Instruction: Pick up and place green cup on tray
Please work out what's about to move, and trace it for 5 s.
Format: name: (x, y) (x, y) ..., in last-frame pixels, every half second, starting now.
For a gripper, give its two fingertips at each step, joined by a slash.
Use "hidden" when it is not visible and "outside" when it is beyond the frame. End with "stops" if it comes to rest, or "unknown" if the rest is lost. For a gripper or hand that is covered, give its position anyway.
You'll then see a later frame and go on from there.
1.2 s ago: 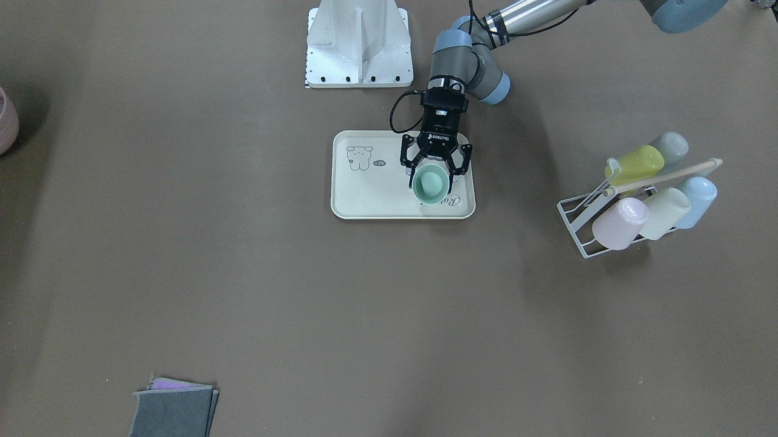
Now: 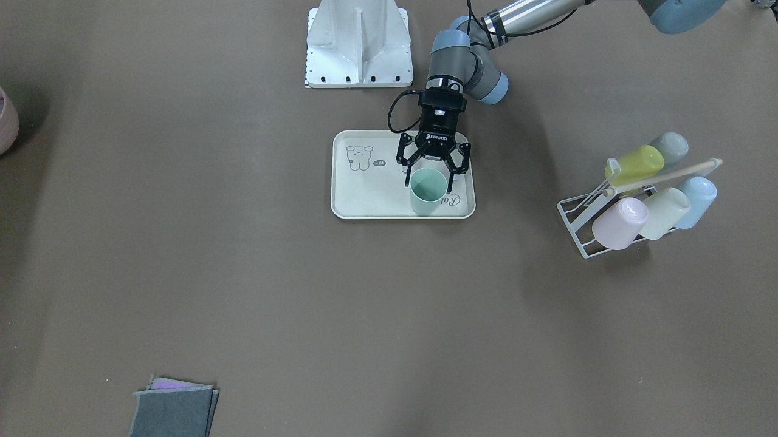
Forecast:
robot's left gripper: (447, 192)/(409, 187) (449, 190)/(407, 183) (459, 178)/(414, 169) (491, 160)/(442, 146) (546, 188)/(491, 172) (659, 233)/(594, 220) outside/(748, 235) outside outside outside outside

